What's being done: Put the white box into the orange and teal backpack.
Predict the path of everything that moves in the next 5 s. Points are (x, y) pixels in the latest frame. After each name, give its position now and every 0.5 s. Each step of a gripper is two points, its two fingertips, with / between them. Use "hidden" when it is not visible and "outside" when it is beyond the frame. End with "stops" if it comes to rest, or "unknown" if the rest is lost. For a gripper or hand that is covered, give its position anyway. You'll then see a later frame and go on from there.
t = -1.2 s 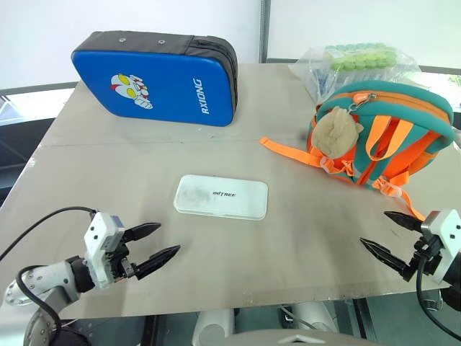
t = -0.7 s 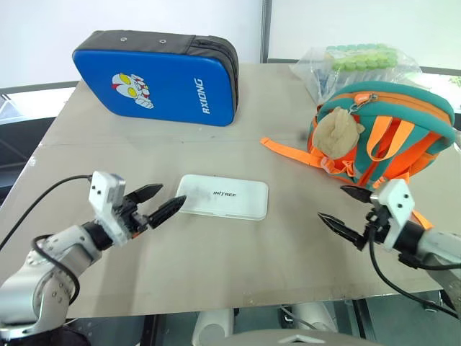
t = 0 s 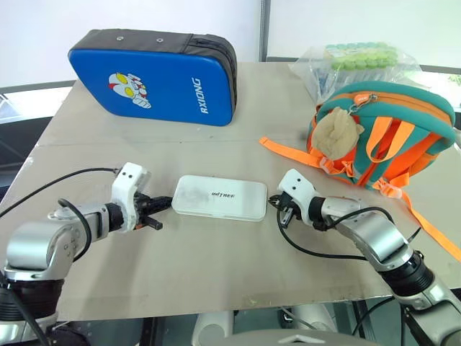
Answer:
white plastic box: (220, 197) (242, 205) (241, 207) (236, 206) (232, 186) (220, 149) (205, 109) hidden hidden hidden hidden
orange and teal backpack: (380, 136) (380, 136) (380, 136) (380, 136) (380, 136) (375, 132) (367, 125) (354, 139) (349, 147) (343, 153) (336, 151)
beige plush zipper charm: (336, 133) (336, 133) (336, 133) (336, 133) (336, 133) (324, 120) (303, 100) (292, 125) (294, 147) (294, 163) (288, 146)
left gripper: (175, 201)/(173, 199) (186, 218)/(179, 221) (209, 216)/(201, 221) (226, 206)/(218, 213) (223, 187)/(216, 195) (212, 152)/(207, 161) (200, 114)/(196, 124) (234, 122)/(230, 129) (287, 142)/(282, 144) (308, 153)/(303, 149) (239, 135)/(235, 127)
right gripper: (267, 201)/(269, 198) (288, 200)/(290, 196) (285, 200)/(287, 196) (280, 198)/(281, 194) (322, 198)/(340, 185) (336, 170)/(359, 161) (315, 122)/(326, 129) (307, 139)/(318, 145) (316, 154)/(326, 159) (324, 166)/(333, 170) (325, 164)/(334, 168)

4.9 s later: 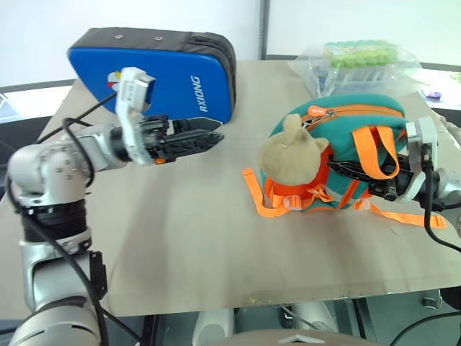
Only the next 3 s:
beige plush zipper charm: (291, 154) (277, 116) (280, 121) (273, 125) (258, 139) (249, 155) (240, 171)
left gripper: (225, 136)/(223, 123) (296, 132)/(287, 141) (280, 126)/(272, 145) (273, 112)/(268, 131) (260, 117)/(255, 124) (247, 132)/(236, 133) (235, 147)/(216, 142)
right gripper: (326, 163)/(336, 167) (318, 167)/(329, 171) (323, 170)/(333, 173) (326, 155)/(336, 159) (332, 136)/(344, 138) (344, 166)/(363, 153) (356, 196)/(382, 168)

